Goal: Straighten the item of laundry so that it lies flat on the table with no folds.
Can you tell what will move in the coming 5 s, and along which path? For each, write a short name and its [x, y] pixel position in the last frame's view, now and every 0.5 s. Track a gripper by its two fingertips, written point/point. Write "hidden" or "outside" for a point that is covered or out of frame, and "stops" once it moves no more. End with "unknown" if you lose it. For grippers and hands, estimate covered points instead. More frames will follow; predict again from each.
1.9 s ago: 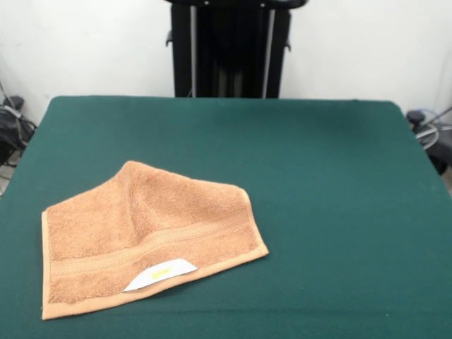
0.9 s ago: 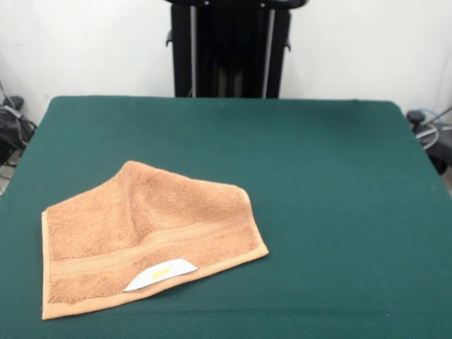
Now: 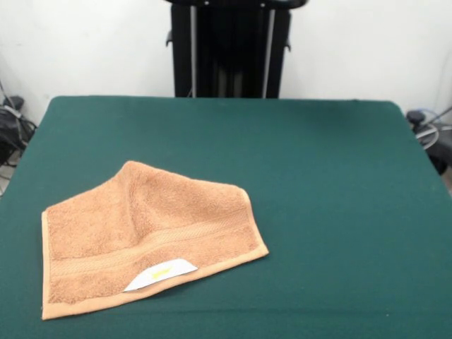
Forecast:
gripper: outside outside outside [165, 15]/[151, 5] [173, 27]/[161, 19] [152, 15]/outside outside outside [122, 18]/outside [152, 67]/[138, 48] [176, 88]/[161, 72]

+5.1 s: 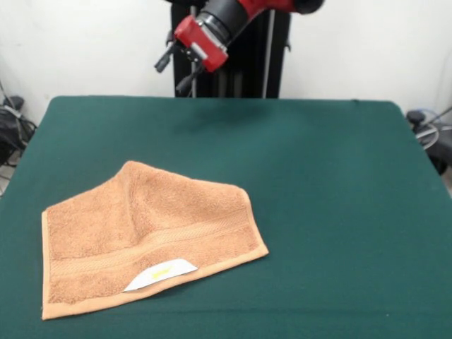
gripper: [180, 91]/[165, 76] [190, 100]/[175, 86] [193, 101]/[177, 88] [193, 102]/[178, 89] [193, 102]/[178, 89] [194, 102]/[178, 89] [195, 102]/[179, 89] [196, 102]/[180, 89] [200, 102]/[184, 89] [207, 107]/[191, 96] [213, 109]/[198, 99]

